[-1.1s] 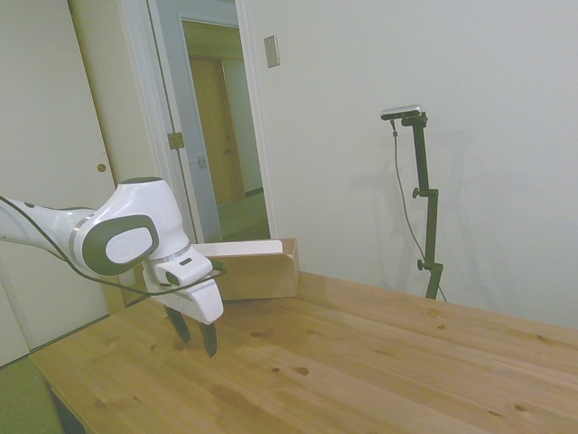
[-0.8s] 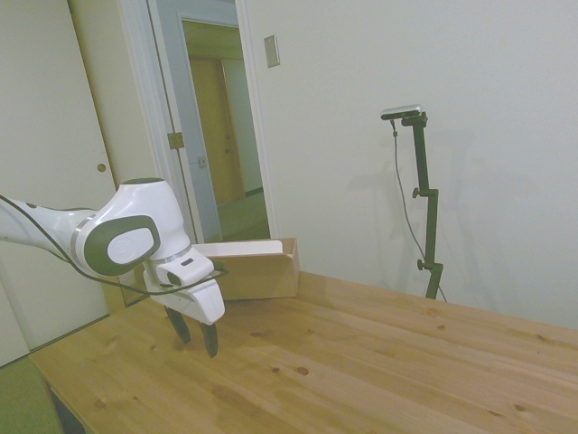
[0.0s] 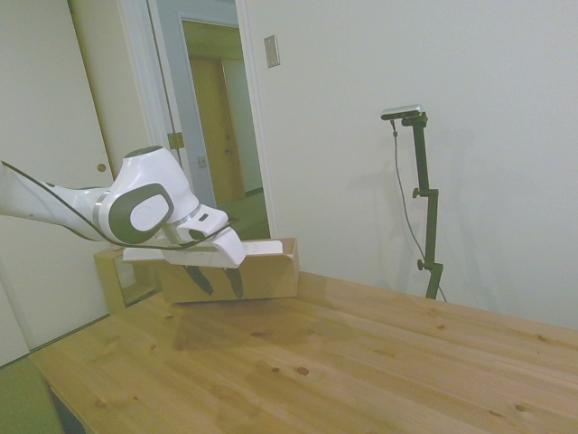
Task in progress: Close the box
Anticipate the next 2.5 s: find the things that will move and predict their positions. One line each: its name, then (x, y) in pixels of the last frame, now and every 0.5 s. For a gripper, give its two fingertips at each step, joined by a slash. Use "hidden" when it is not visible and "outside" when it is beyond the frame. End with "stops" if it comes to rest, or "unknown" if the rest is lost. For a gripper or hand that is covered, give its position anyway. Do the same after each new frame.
cardboard box: (224, 269) (224, 269) (221, 252) (225, 257) (228, 263) (230, 266)
gripper: (240, 294)/(212, 291) (252, 265)/(224, 267) (251, 216)/(225, 220) (276, 206)/(252, 210) (268, 212)/(244, 216) (245, 258)/(221, 256)

